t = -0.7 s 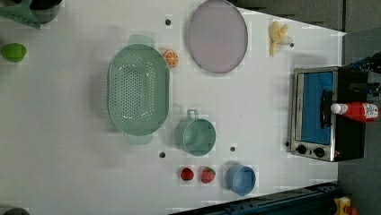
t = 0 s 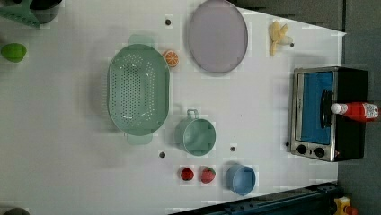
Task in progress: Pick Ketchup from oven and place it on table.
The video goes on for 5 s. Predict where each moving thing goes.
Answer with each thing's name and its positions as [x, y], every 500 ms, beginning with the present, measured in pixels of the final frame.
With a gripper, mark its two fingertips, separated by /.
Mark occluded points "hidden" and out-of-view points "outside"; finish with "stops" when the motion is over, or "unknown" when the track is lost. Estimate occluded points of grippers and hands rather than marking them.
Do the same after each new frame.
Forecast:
red ketchup bottle: [357, 111] [357, 111] [357, 111] [357, 111] [356, 111] [356, 110] [362, 108] [370, 103] [375, 104] [350, 105] [289, 107]
black robot gripper: outside outside outside [364, 104]/[369, 124] [366, 101]/[367, 123] [367, 97]/[366, 122] [369, 98]/[367, 121] outside outside outside [281, 90]/[302, 107]

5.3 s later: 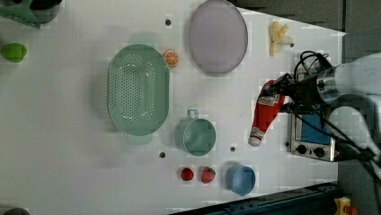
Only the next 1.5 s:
red ketchup bottle: [267, 110] [261, 113] [253, 110] [253, 110]
black robot gripper: [261, 95]/[279, 110] [254, 103]/[269, 119] [249, 106]/[264, 123] [271, 90]/[288, 110]

